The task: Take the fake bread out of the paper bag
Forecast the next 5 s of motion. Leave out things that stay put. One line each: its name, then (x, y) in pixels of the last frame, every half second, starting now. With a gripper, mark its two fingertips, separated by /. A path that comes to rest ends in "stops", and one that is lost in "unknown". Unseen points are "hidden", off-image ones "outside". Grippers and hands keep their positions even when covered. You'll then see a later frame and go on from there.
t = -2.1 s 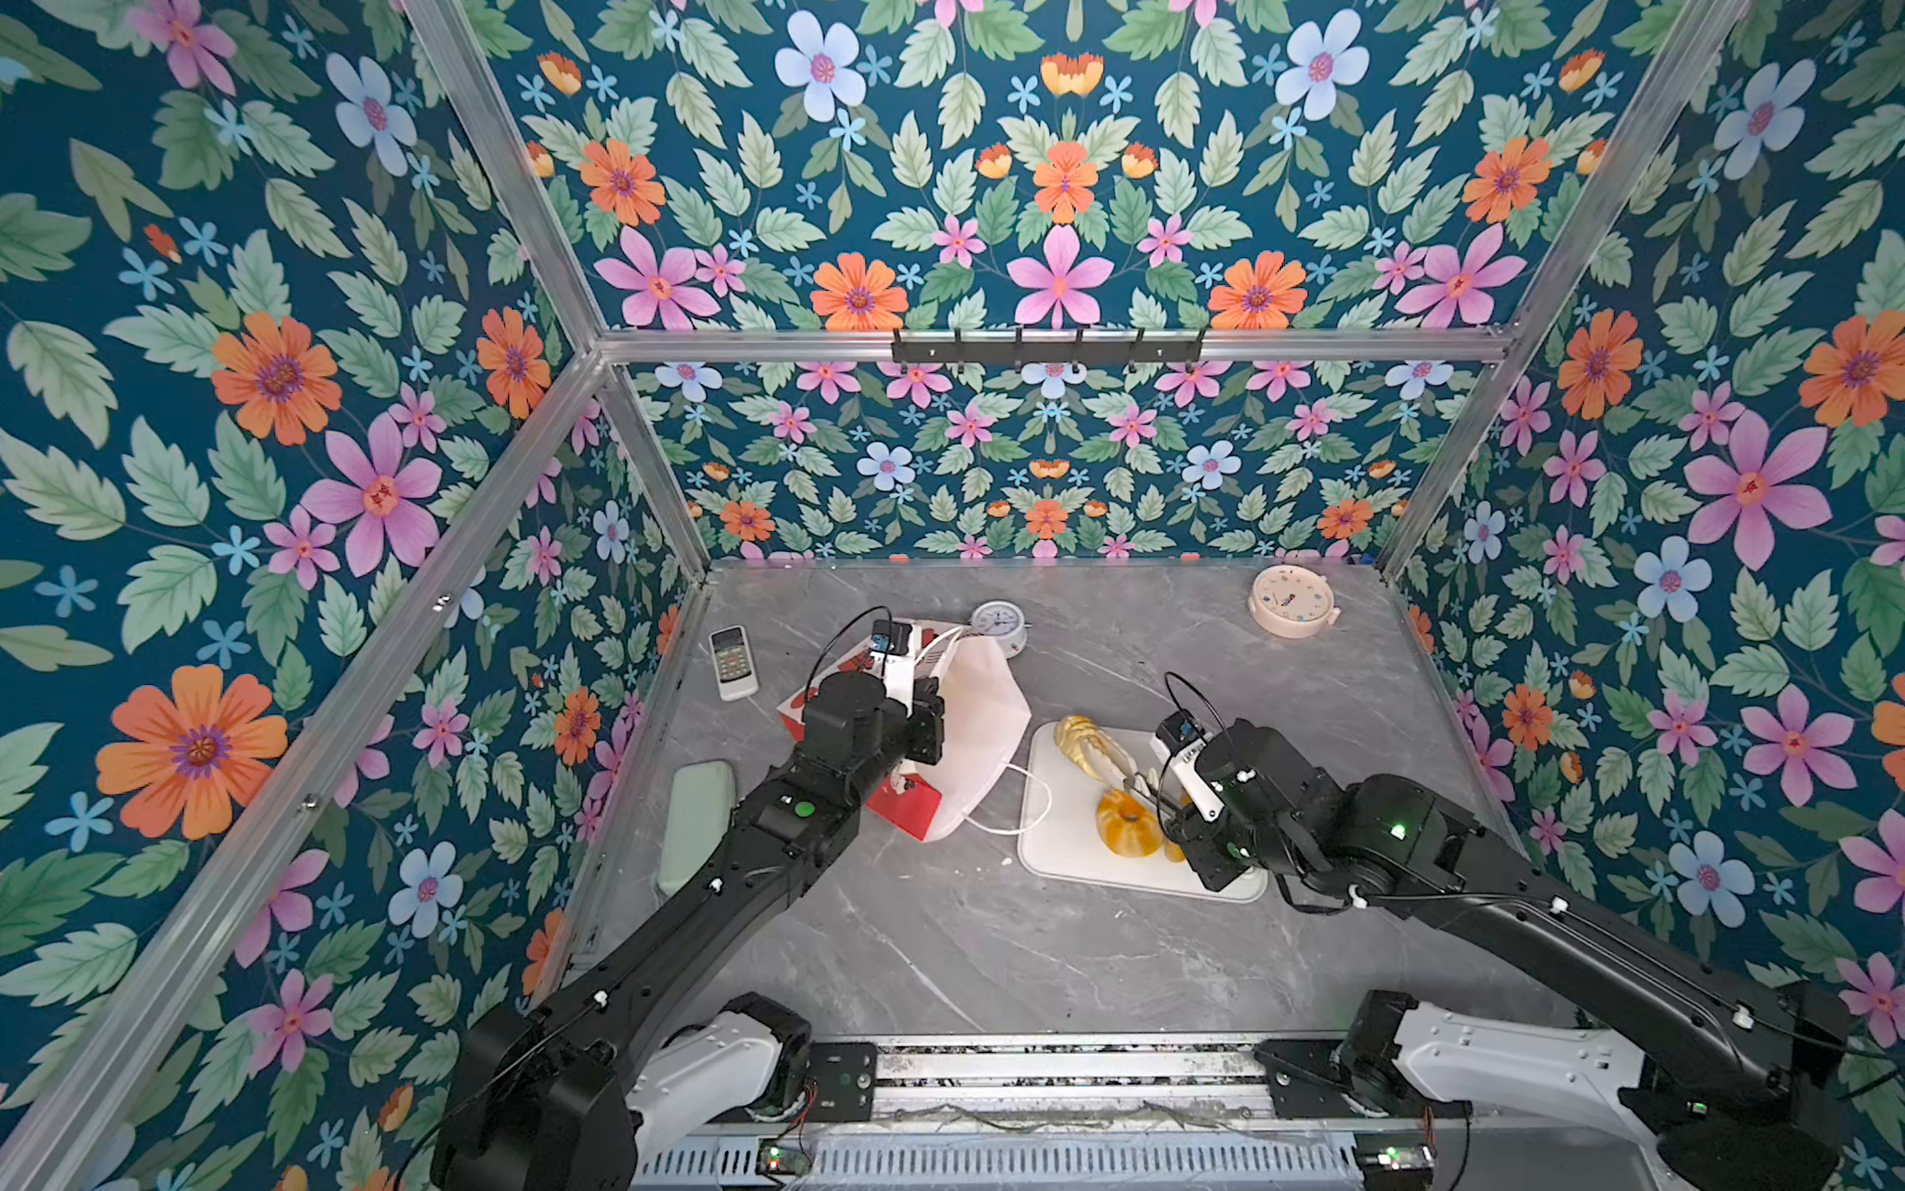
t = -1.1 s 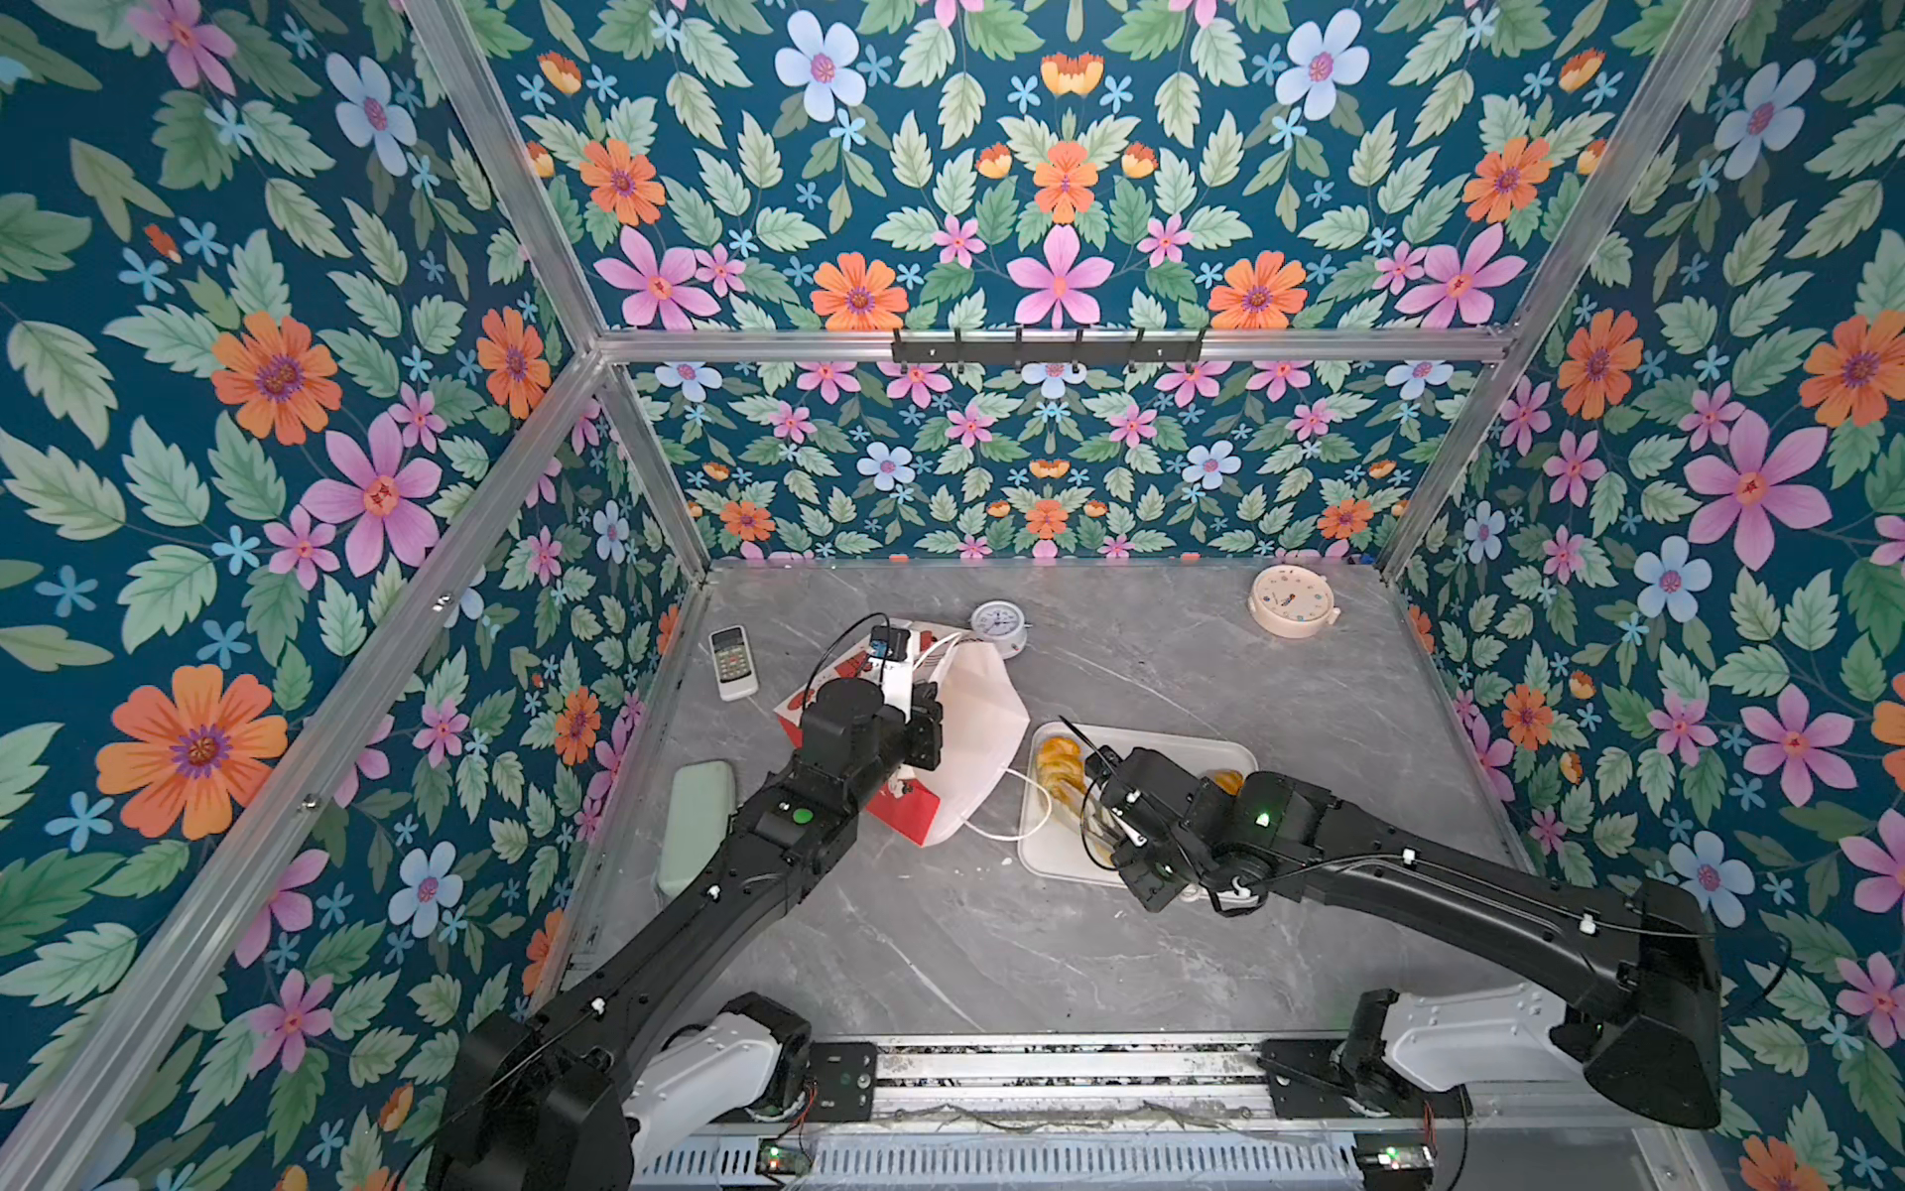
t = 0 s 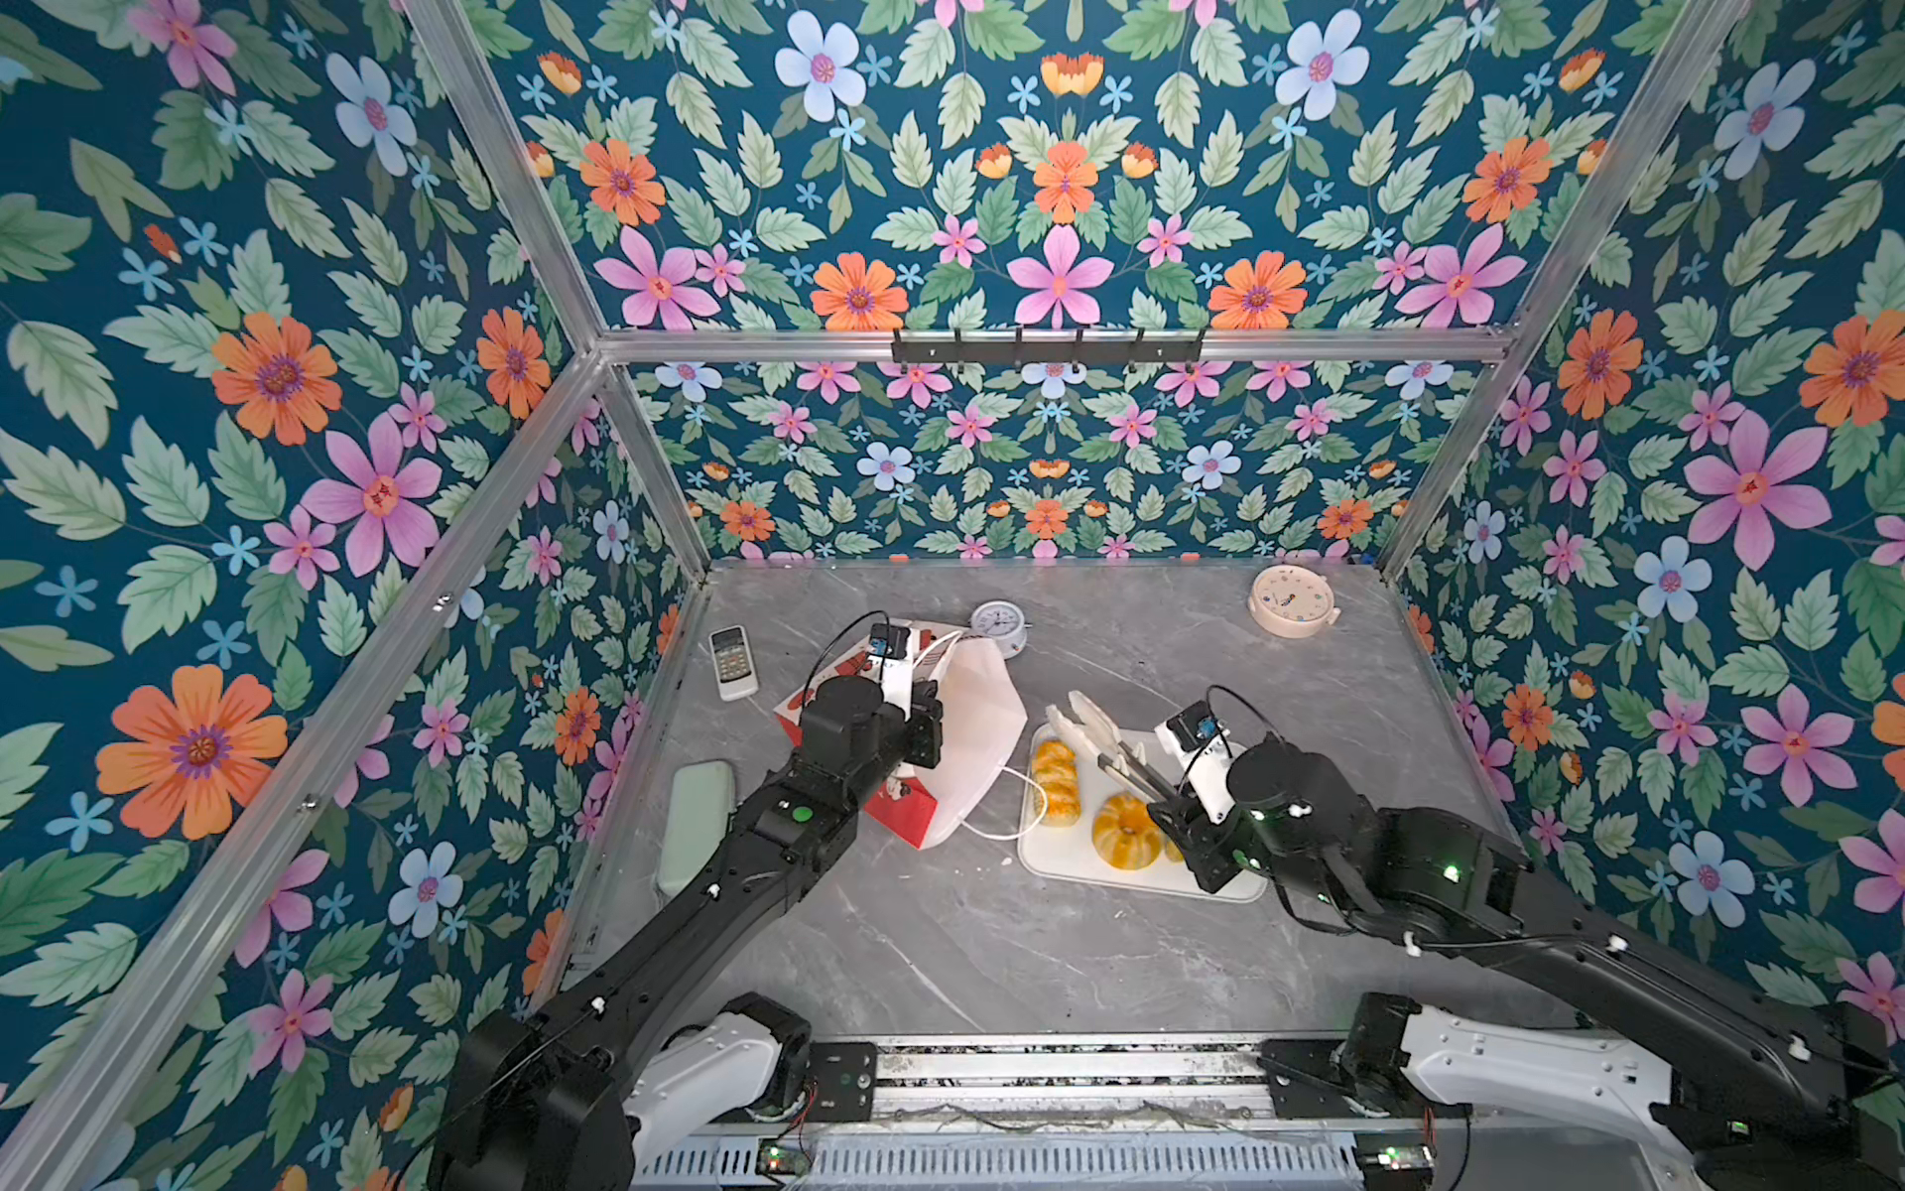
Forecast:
metal tongs with cream tips: (1140, 783) (1055, 803) (1018, 786) (1002, 785) (972, 775) (947, 764) (941, 760) (926, 757) stops
robot's left gripper: (938, 684)/(938, 684) (934, 676)/(934, 676) (939, 697)/(939, 697) (942, 693)/(943, 693) (952, 722)/(952, 722) stops
robot's right gripper: (1150, 810)/(1171, 795) (1053, 823)/(1071, 806) (1006, 795)/(1025, 784) (1001, 793)/(1020, 787) (977, 784)/(997, 782) (939, 768)/(959, 769) (938, 773)/(958, 775) (917, 775)/(938, 776) (906, 778)/(928, 779) (903, 770)/(918, 771) (920, 774)/(933, 775)

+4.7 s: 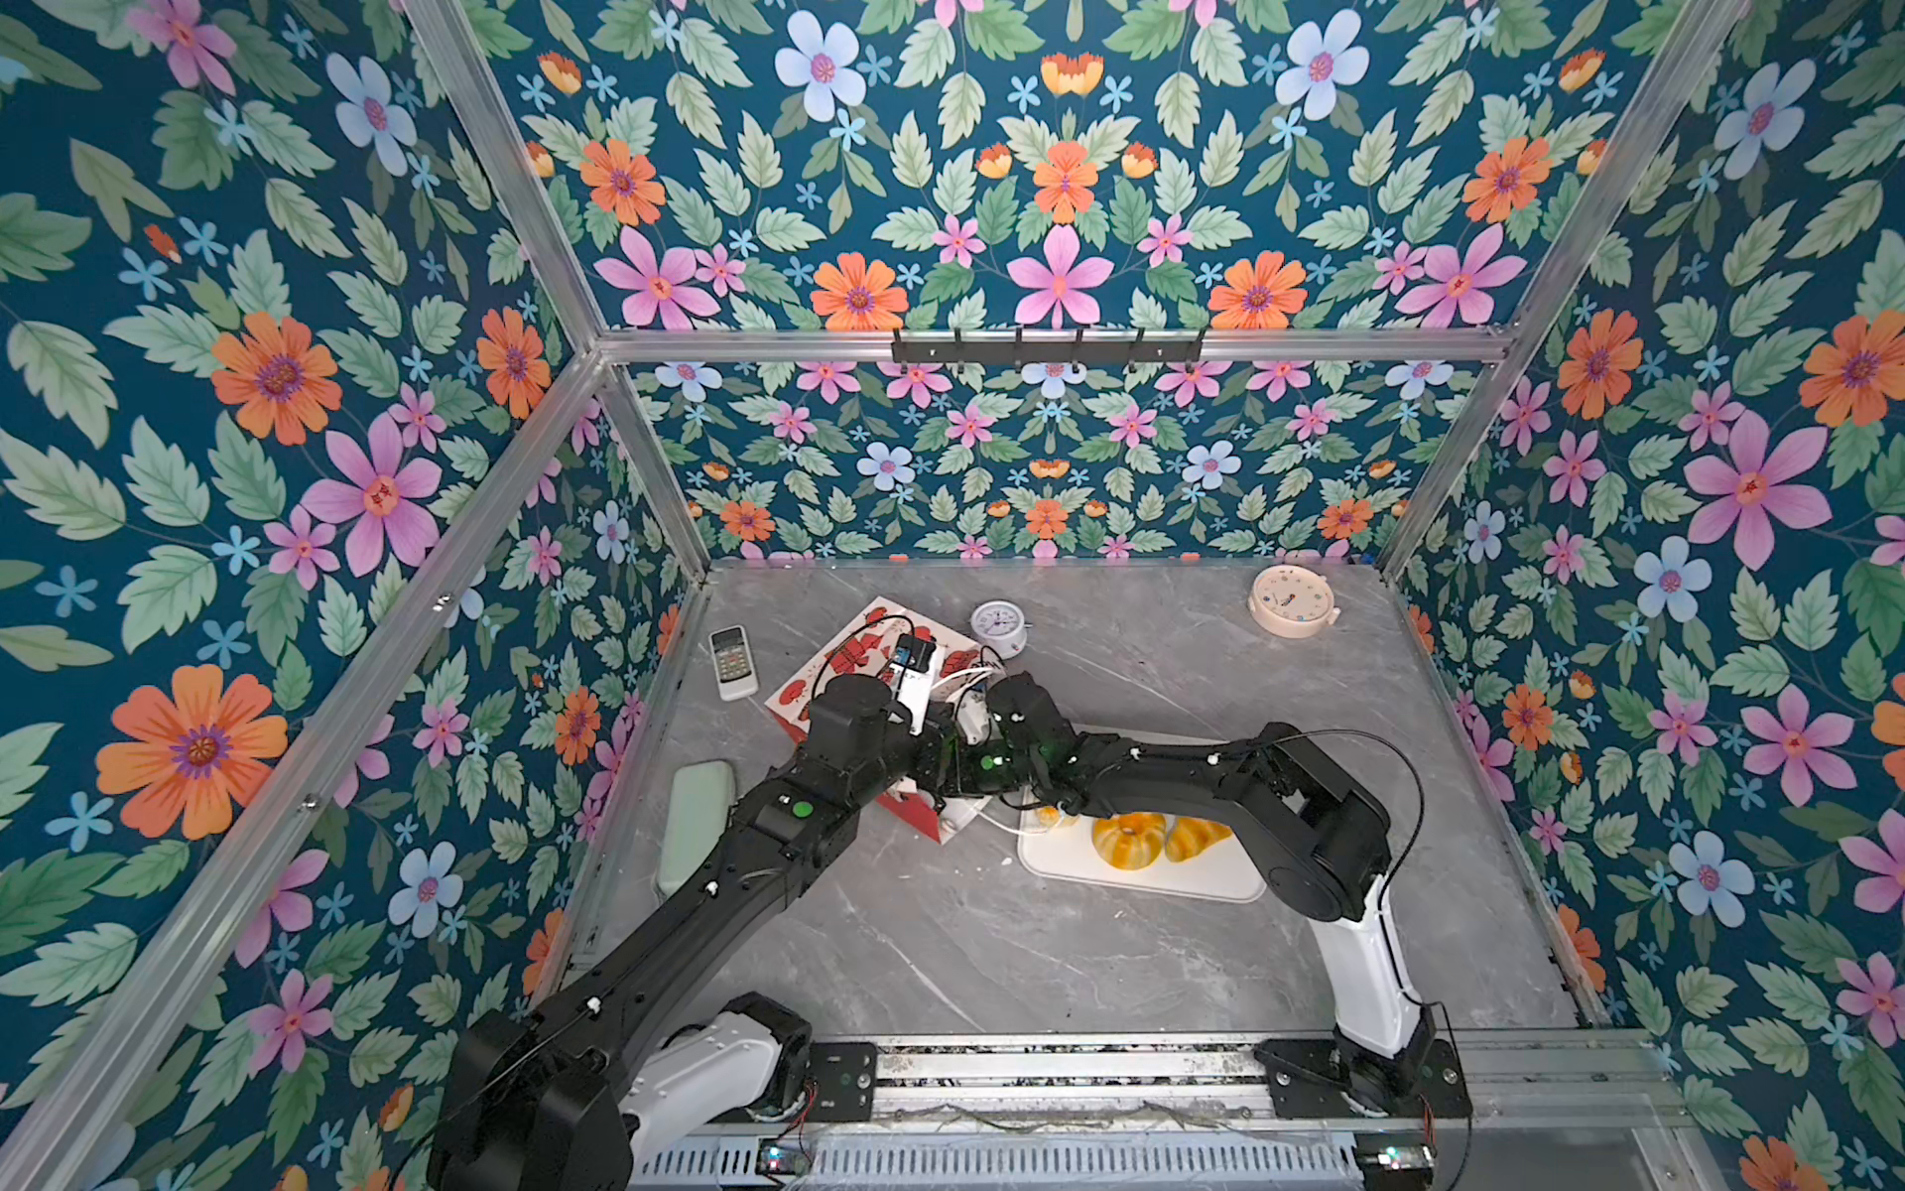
metal tongs with cream tips: (905, 747) (932, 760) (958, 772) (980, 778) (1018, 790) (1053, 797) (1047, 792) (1037, 777) (1035, 765) stops
robot's right gripper: (905, 770)/(919, 771) (934, 778)/(947, 779) (955, 788)/(966, 787) (978, 794)/(988, 792) (1016, 796)/(1027, 795) (1046, 803)/(1057, 800) (1038, 791)/(1049, 786) (1038, 786)/(1054, 771) (1040, 772)/(1056, 754) stops

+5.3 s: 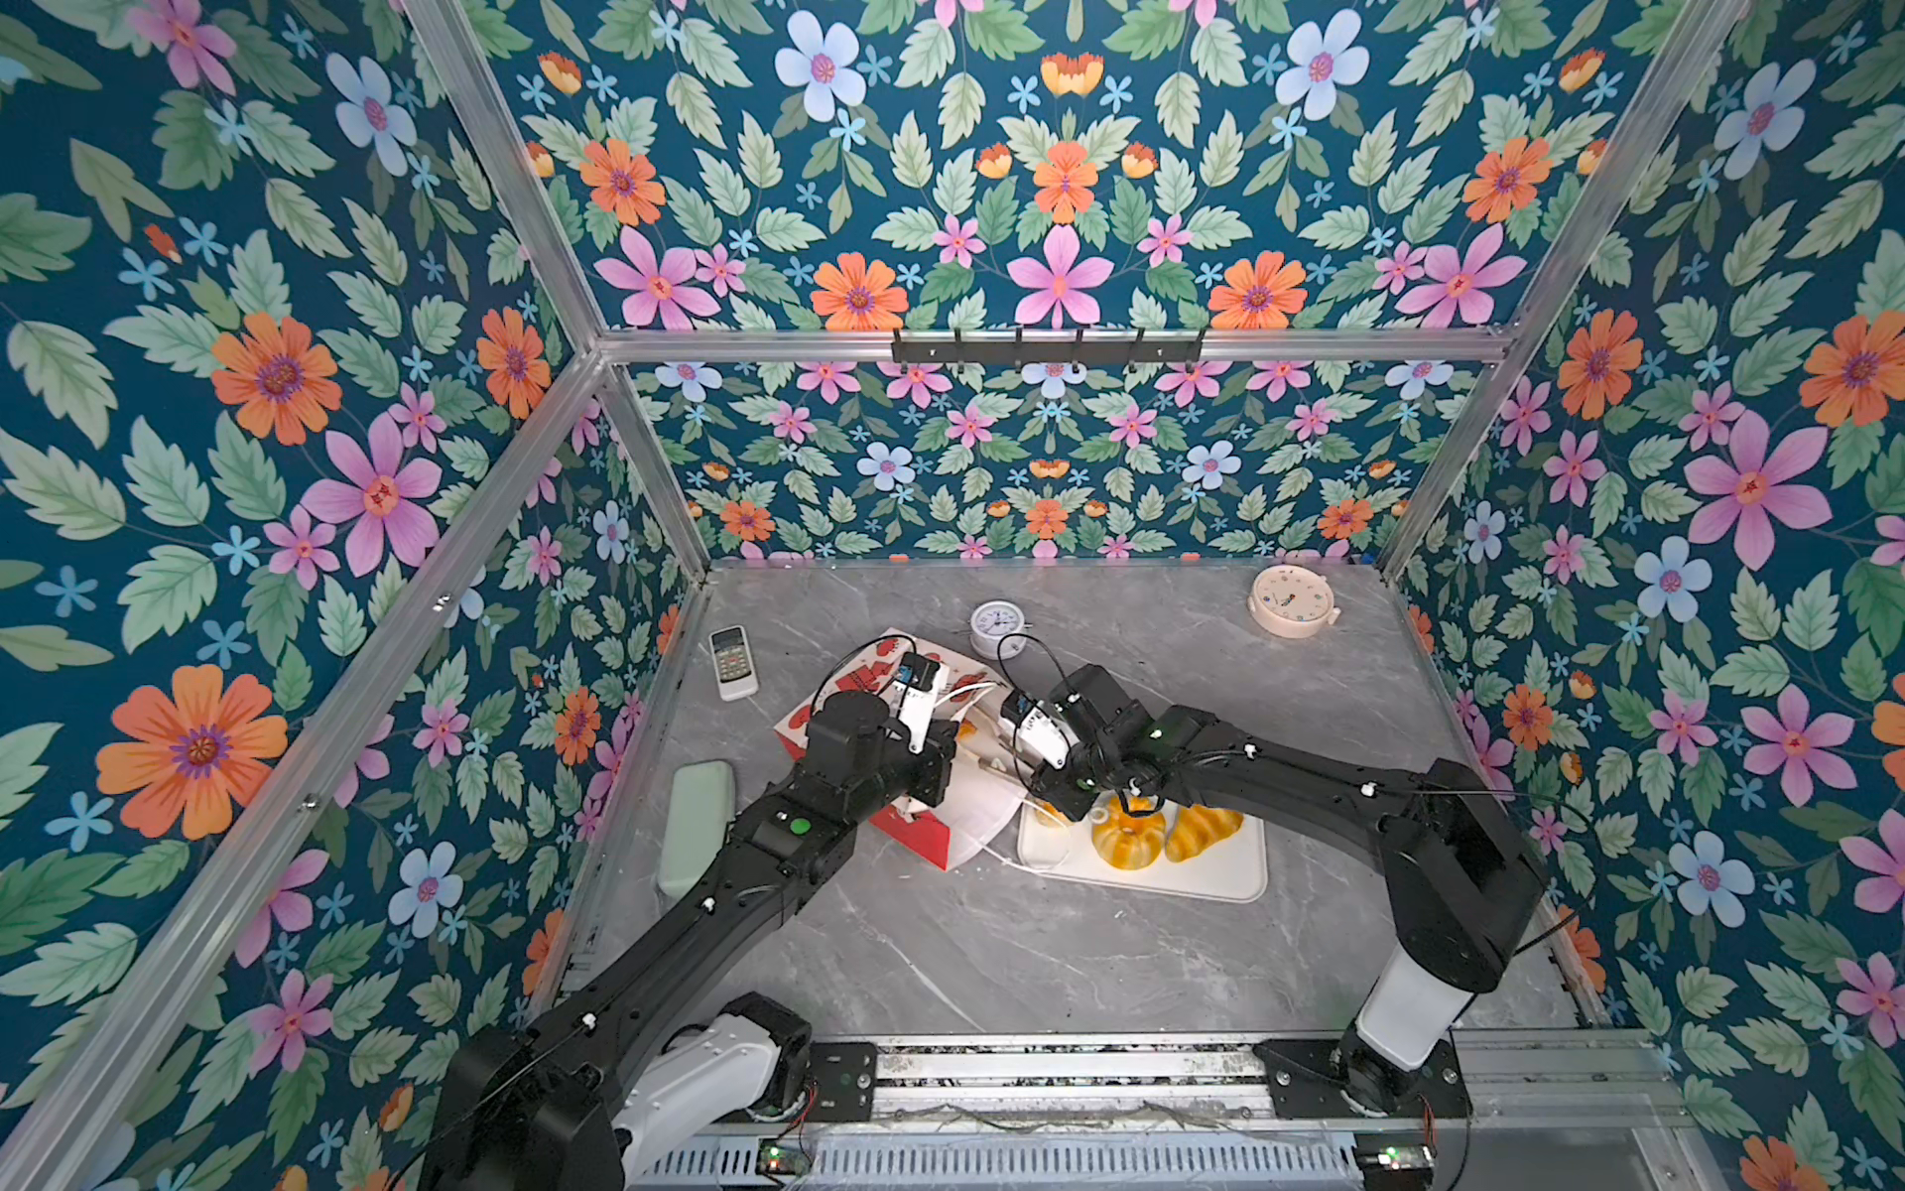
metal tongs with cream tips: (1015, 768) (1017, 772) (1027, 773) (1017, 771) (1058, 791) (1132, 818) (1191, 818) (1202, 813) (1193, 816) (1200, 825) (1210, 829)
brown triangular pastry: (952, 729) (953, 730) (954, 735) (949, 733) (964, 738) (1032, 750) (1111, 738) (1137, 735) (1131, 740) (1142, 747) (1152, 754)
robot's right gripper: (1034, 788)/(1049, 768) (1043, 792)/(1050, 783) (1031, 778)/(1048, 757) (1029, 777)/(1035, 770) (1061, 790)/(1070, 778) (1150, 847)/(1161, 836) (1205, 846)/(1219, 838) (1200, 824)/(1214, 818) (1201, 835)/(1214, 830) (1205, 850)/(1223, 846) (1210, 857)/(1235, 854)

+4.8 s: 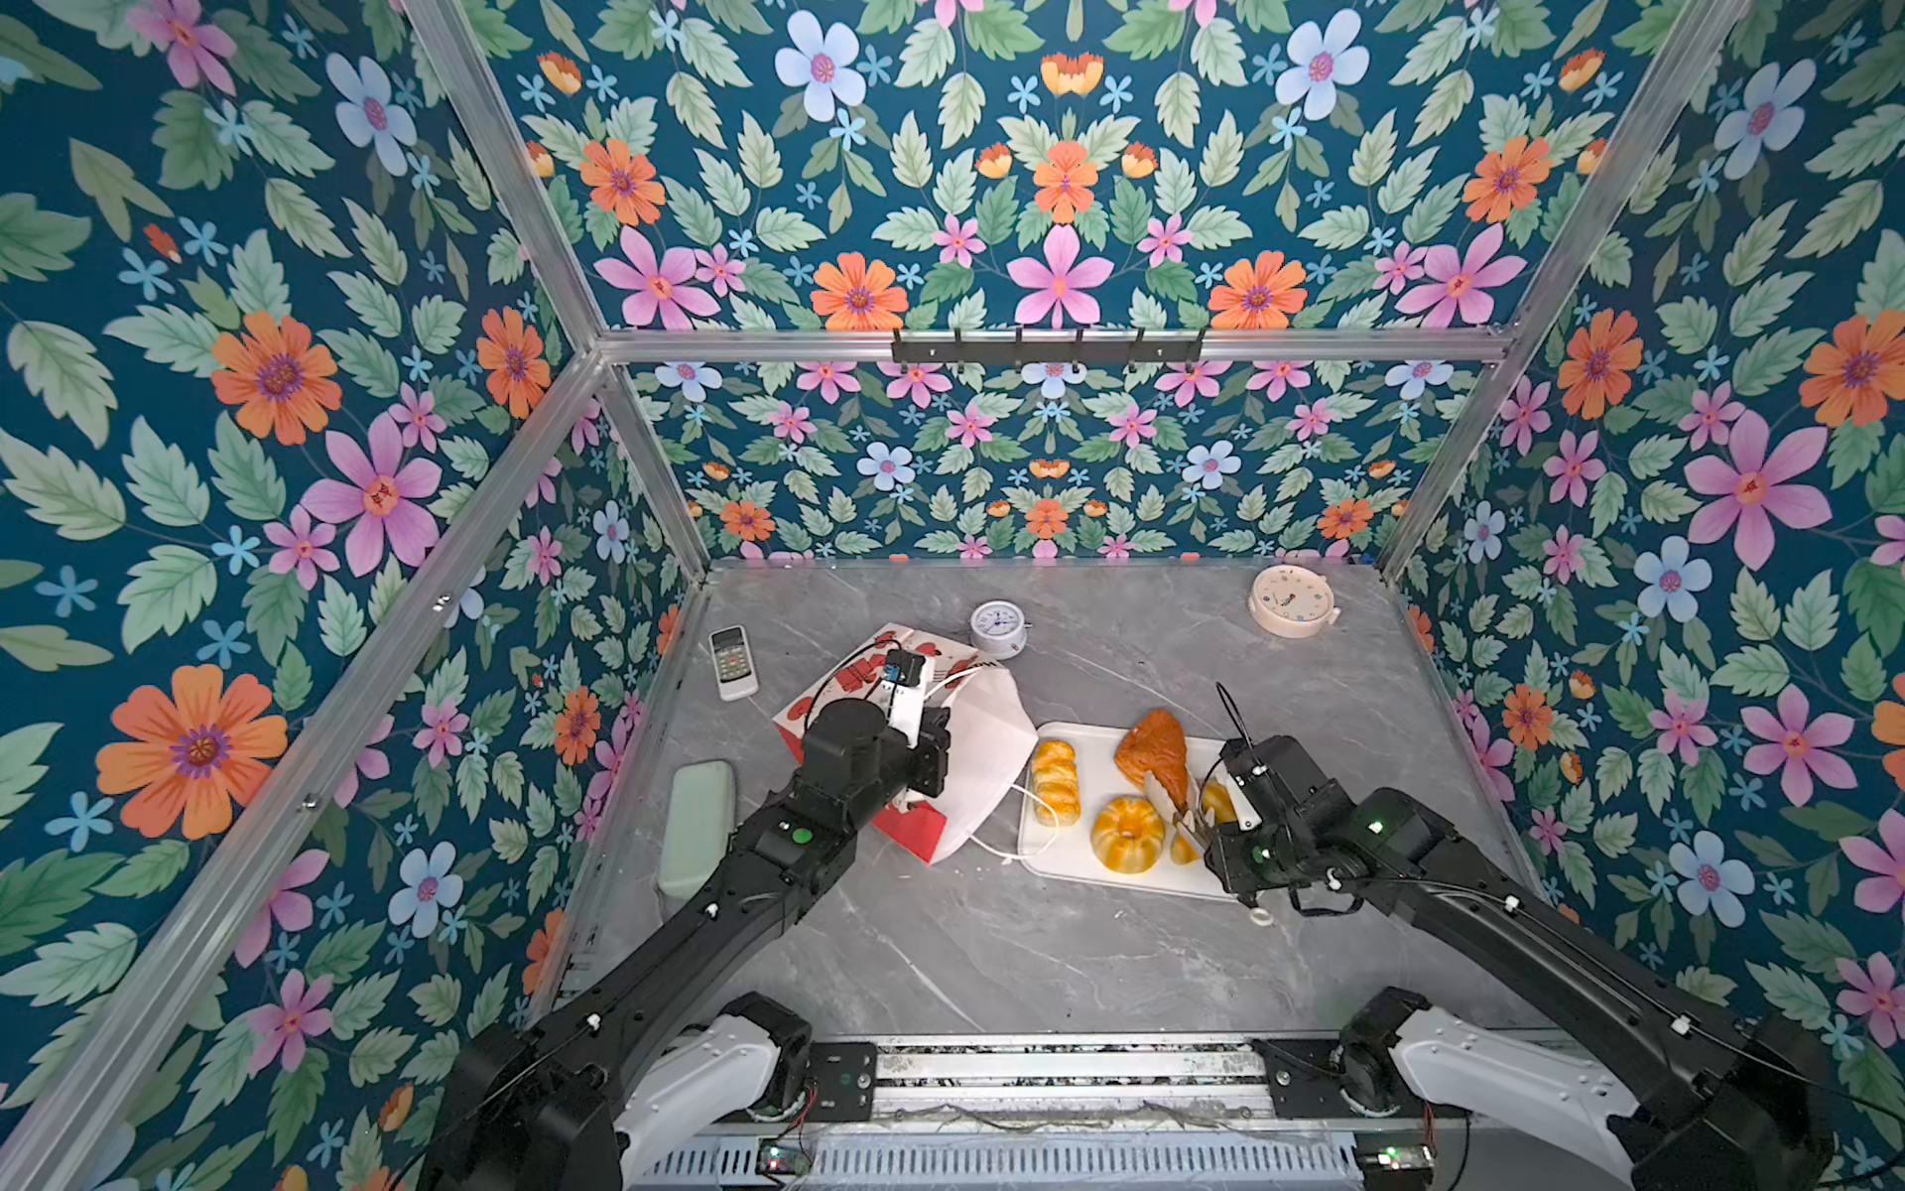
metal tongs with cream tips: (1205, 831) (1220, 825) (1211, 786) (1203, 784) (1214, 786) (1194, 775) (1201, 780) (1108, 795) (1050, 798) stops
robot's left gripper: (951, 711)/(951, 711) (952, 711)/(952, 711) (951, 710)/(951, 710) (951, 710)/(951, 710) (951, 711)/(951, 711) (950, 711)/(950, 711) (951, 711)/(951, 711) (955, 713)/(955, 713) (974, 667)/(974, 667) (990, 650)/(990, 650) (989, 659)/(989, 659)
robot's right gripper: (1208, 861)/(1231, 858) (1213, 845)/(1238, 843) (1199, 796)/(1222, 793) (1187, 789)/(1207, 785) (1203, 798)/(1224, 795) (1174, 772)/(1194, 768) (1193, 799)/(1213, 795) (1114, 805)/(1130, 794) (1037, 807)/(1050, 799) (1024, 800)/(1035, 795) (1022, 797)/(1032, 795)

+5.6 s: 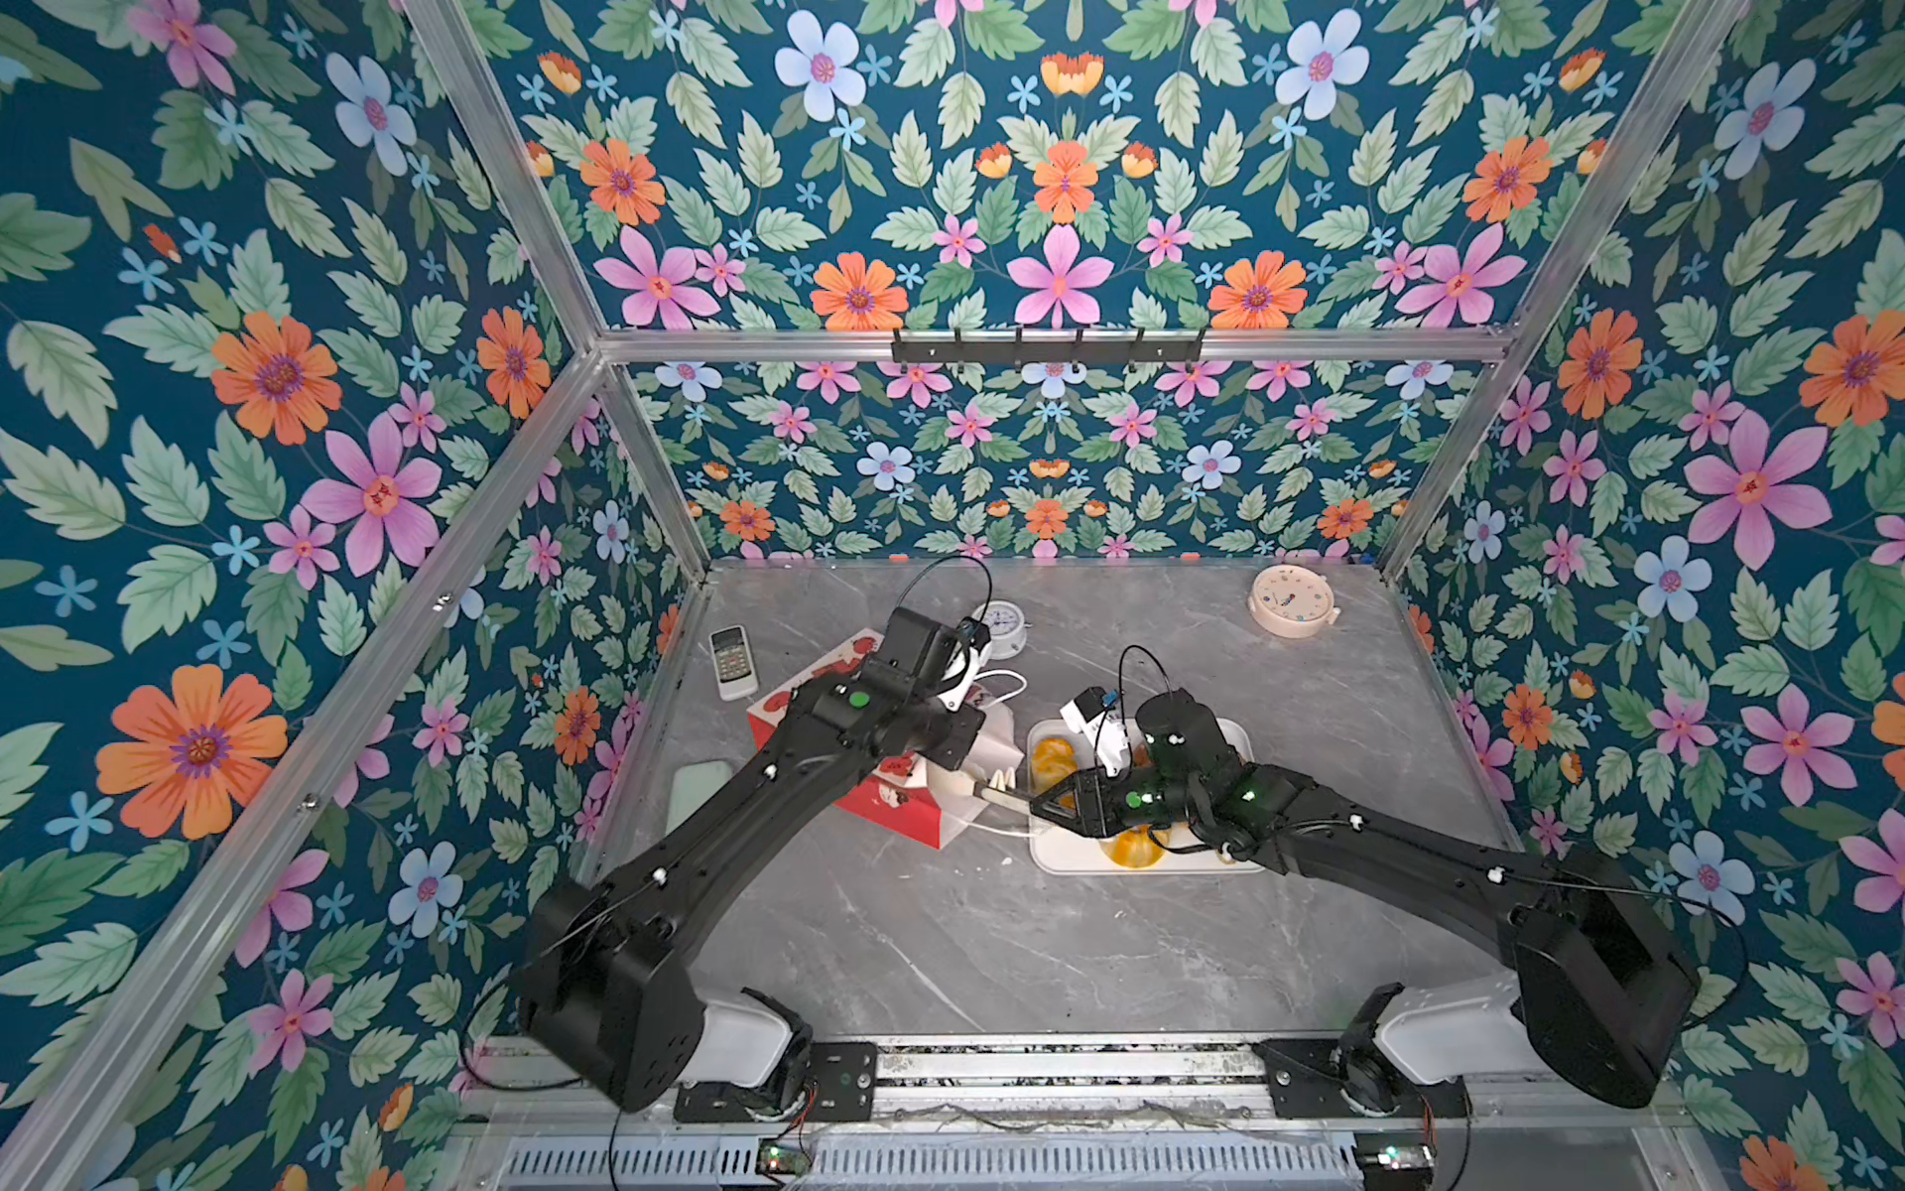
metal tongs with cream tips: (1042, 798) (1032, 796) (1014, 785) (1003, 768) (1019, 768) (1066, 795) (1170, 810) (1194, 786) (1169, 780) (1181, 776) (1181, 772)
tan bagel: hidden hidden hidden hidden hidden (973, 759) (1089, 759) (1122, 735) (1105, 741) stops
robot's right gripper: (1033, 805)/(1045, 801) (1026, 811)/(1042, 804) (1017, 791)/(1036, 787) (998, 770)/(1015, 768) (1004, 766)/(1016, 764) (1068, 804)/(1080, 800) (1182, 826)/(1197, 820) (1186, 793)/(1202, 791) (1164, 791)/(1179, 788) (1170, 795)/(1200, 790) (1177, 784)/(1206, 778)

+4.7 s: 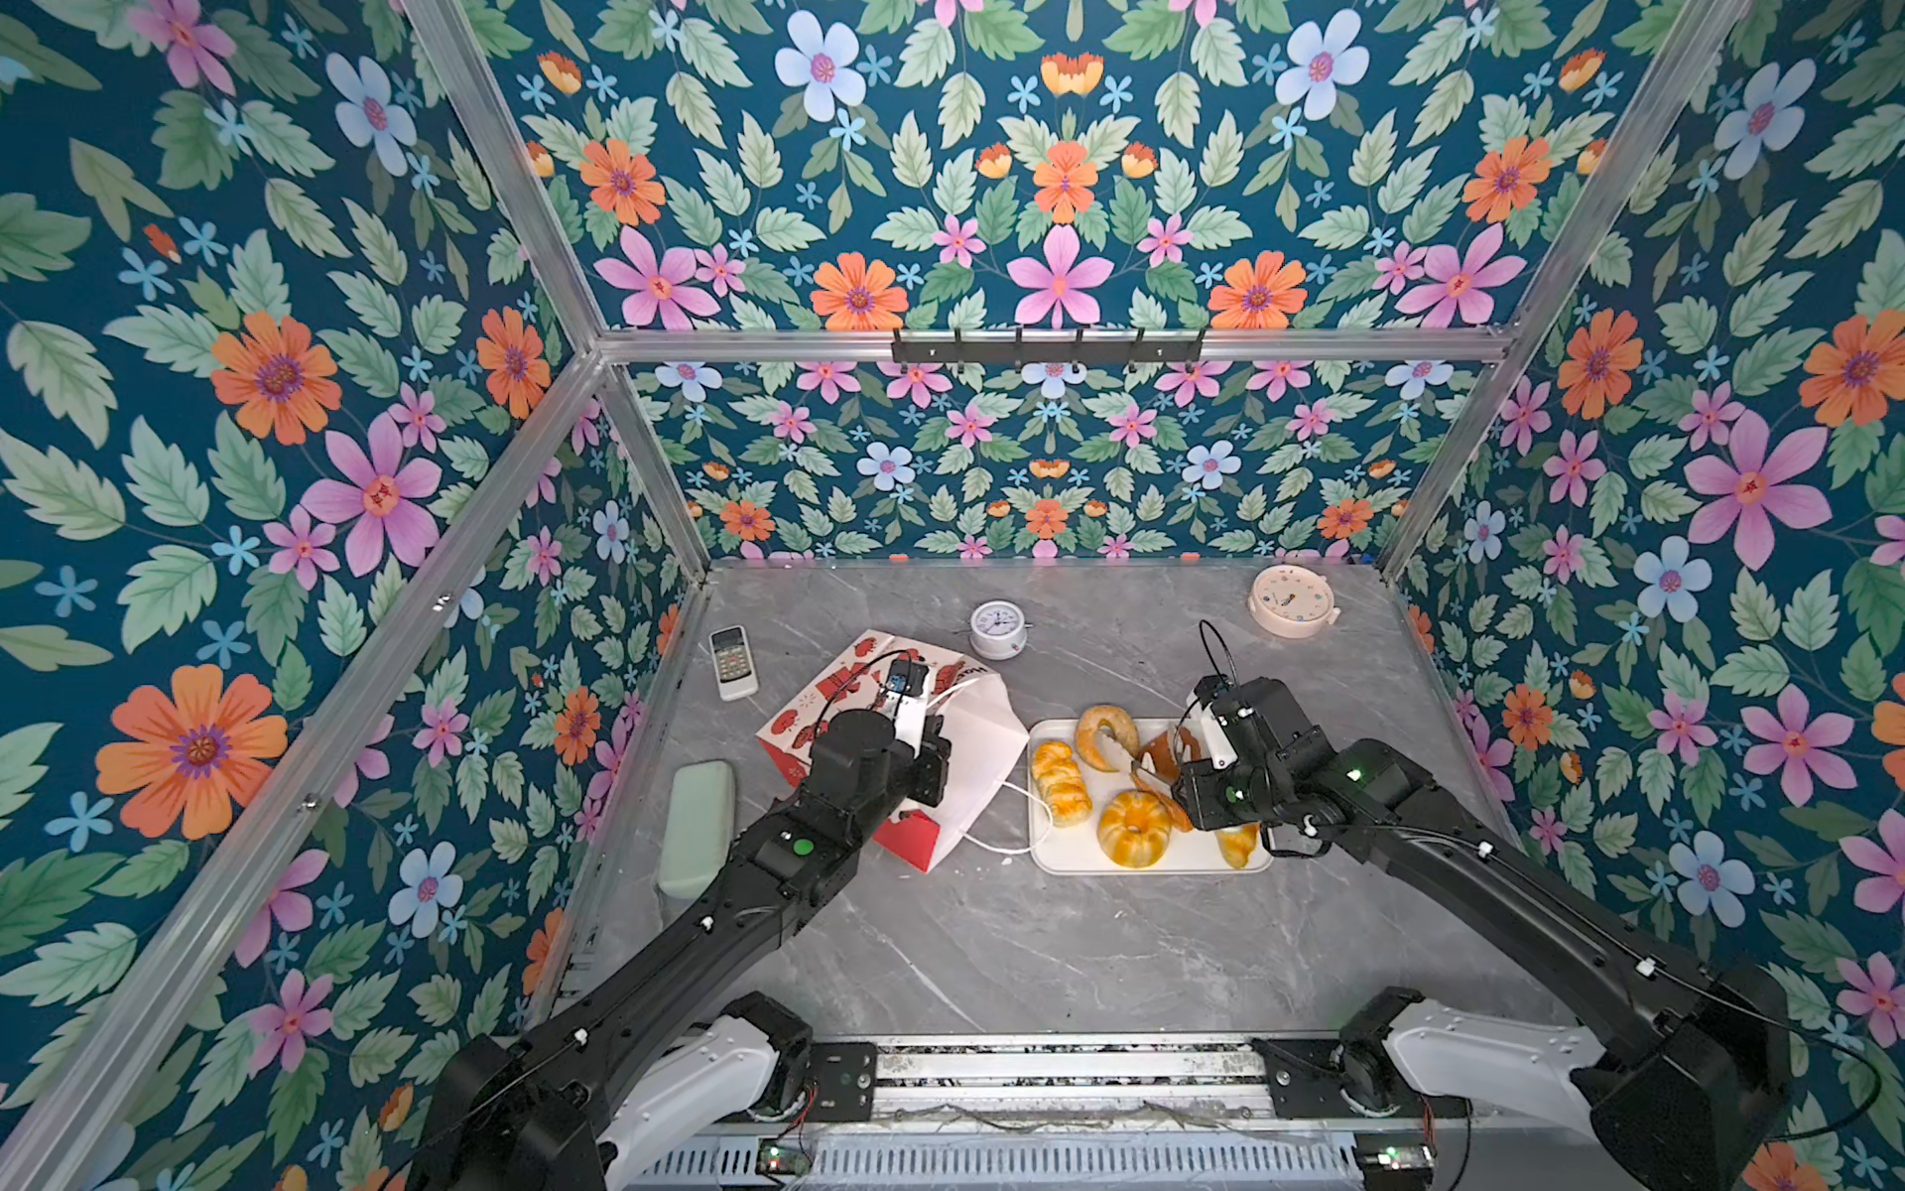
red and white paper bag: (896, 747) (915, 735) (941, 717) (969, 694) (983, 673) (963, 680) (957, 684) stops
metal tongs with cream tips: (1188, 774) (1177, 769) (1168, 761) (1172, 747) (1223, 743) (1292, 779) (1310, 798) stops
robot's left gripper: (944, 719)/(944, 719) (944, 717)/(944, 717) (947, 678)/(947, 678) (956, 646)/(956, 646) (948, 639)/(948, 639) (923, 649)/(923, 649) (907, 658)/(907, 658) (908, 666)/(908, 666) (879, 661)/(911, 648) (823, 636)/(893, 620) (722, 782)/(797, 752)
robot's right gripper: (1175, 792)/(1205, 786) (1169, 772)/(1195, 767) (1138, 749)/(1157, 745) (1149, 761)/(1168, 758) (1224, 741)/(1246, 740) (1298, 789)/(1323, 796) (1307, 814)/(1333, 827) (1304, 820)/(1335, 839) (1305, 813)/(1341, 838) (1306, 803)/(1341, 828) (1299, 768)/(1334, 785)

